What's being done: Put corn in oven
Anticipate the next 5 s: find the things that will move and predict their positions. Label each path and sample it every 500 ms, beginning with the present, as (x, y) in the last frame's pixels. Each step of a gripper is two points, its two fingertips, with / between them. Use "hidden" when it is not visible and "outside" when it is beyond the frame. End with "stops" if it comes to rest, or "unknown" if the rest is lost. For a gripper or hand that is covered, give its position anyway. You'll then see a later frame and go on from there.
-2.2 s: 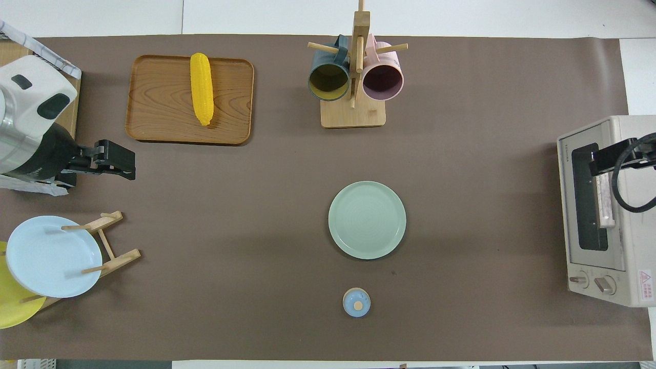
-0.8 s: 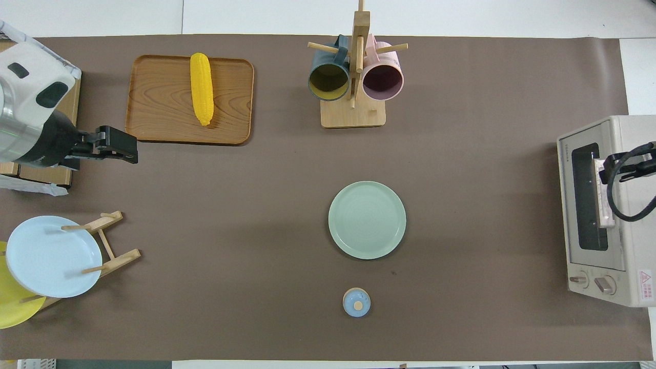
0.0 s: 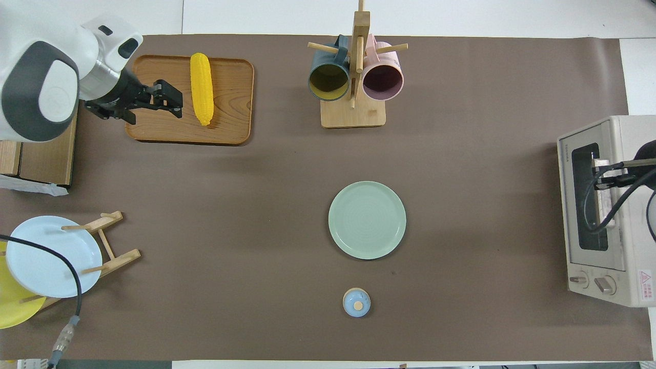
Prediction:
yellow corn cob: (202, 89) (202, 89) (202, 89) (202, 89) (204, 89) (200, 82) (217, 108) (279, 161) (359, 218) (365, 221) (365, 219)
toaster oven door with glass window: (591, 195) (591, 195) (591, 195) (591, 195) (590, 195) (584, 195) (567, 196) (550, 198) (536, 200) stops
robot's left gripper: (175, 110)/(132, 116) (213, 88)/(177, 92) (223, 96)/(188, 96) (221, 93)/(186, 92) (211, 91)/(191, 91) (210, 83)/(189, 85) (250, 134)/(226, 138) (342, 197)/(319, 201) (376, 221)/(354, 223) (376, 221)/(355, 223) (383, 217)/(345, 221)
robot's right gripper: (600, 183)/(600, 183) (593, 187)/(592, 187) (601, 190)/(601, 190) (602, 193)/(602, 193) (600, 194)/(600, 194) (585, 194)/(585, 194) (536, 194)/(536, 194) (503, 192)/(503, 192) (494, 192)/(493, 192) (473, 189)/(473, 189) (482, 178)/(468, 179)

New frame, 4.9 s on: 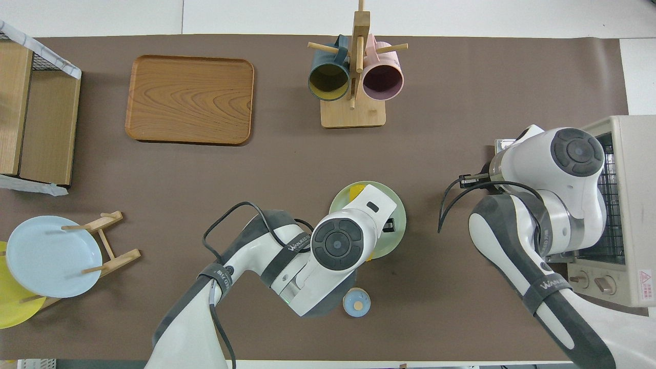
yellow corn cob: (365, 219) (365, 219) (365, 219) (365, 219) (367, 219) (367, 219) (391, 200) hidden (564, 200) hidden hidden
pale green plate: (367, 219) (367, 219) (367, 219) (367, 219) (367, 219) (367, 219) (391, 201) hidden hidden hidden hidden
robot's left gripper: (382, 219)/(347, 223) (333, 185)/(293, 192) (203, 147)/(155, 155) (153, 163)/(101, 170) (147, 182)/(93, 188) (142, 176)/(86, 181) stops
robot's right gripper: (479, 180)/(470, 180) (489, 174)/(466, 175) (450, 172)/(418, 173) (348, 204)/(309, 202) (340, 208)/(315, 206) (335, 211)/(326, 210) (353, 199)/(353, 199) (444, 183)/(443, 184) (505, 197)/(504, 197) (543, 198)/(542, 198) (549, 203)/(546, 203)

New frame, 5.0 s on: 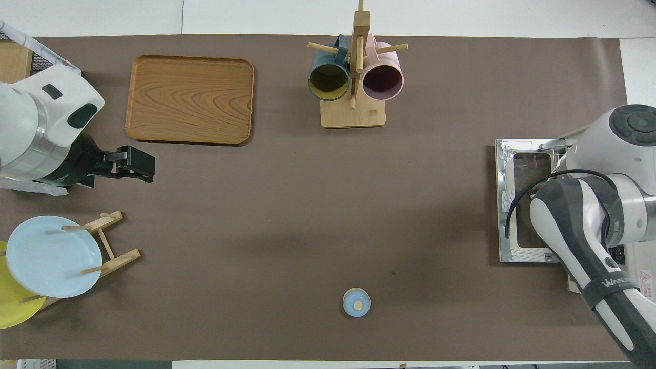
pale green plate: hidden hidden (588, 196) (588, 196) (591, 196) hidden (616, 195) stops
toaster oven door with glass window: (533, 201) (533, 201) (533, 201) (533, 201) (534, 201) (586, 195) (591, 195) stops
robot's right gripper: (549, 203)/(547, 203) (544, 185)/(526, 189) (484, 190)/(483, 190) (486, 199)/(486, 199) (500, 201)/(500, 201) (589, 195)/(588, 195) (618, 192)/(612, 194) outside/(629, 188) outside/(611, 184) stops

